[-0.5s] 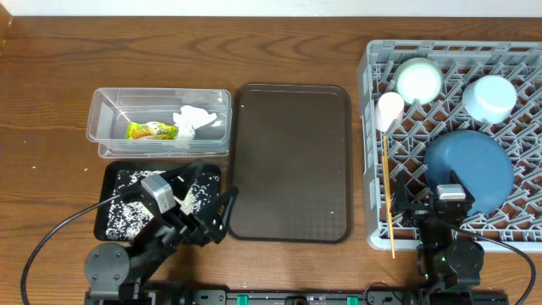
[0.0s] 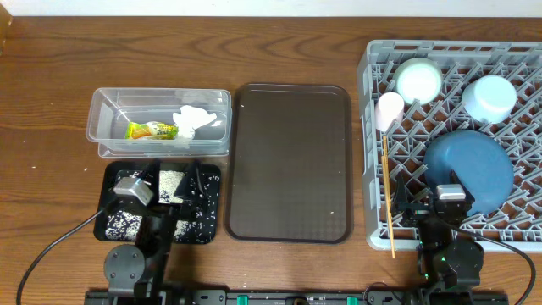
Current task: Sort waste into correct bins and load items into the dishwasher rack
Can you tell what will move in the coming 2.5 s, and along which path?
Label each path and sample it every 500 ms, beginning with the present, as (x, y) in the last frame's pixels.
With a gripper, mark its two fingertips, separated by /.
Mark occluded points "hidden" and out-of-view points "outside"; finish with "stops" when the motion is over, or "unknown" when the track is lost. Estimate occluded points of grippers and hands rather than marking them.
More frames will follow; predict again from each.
robot's left gripper: (157, 159)/(195, 160) (149, 162)/(186, 161) (156, 175)/(195, 171) (156, 173)/(198, 174) (149, 174)/(192, 172) (149, 174)/(192, 172)

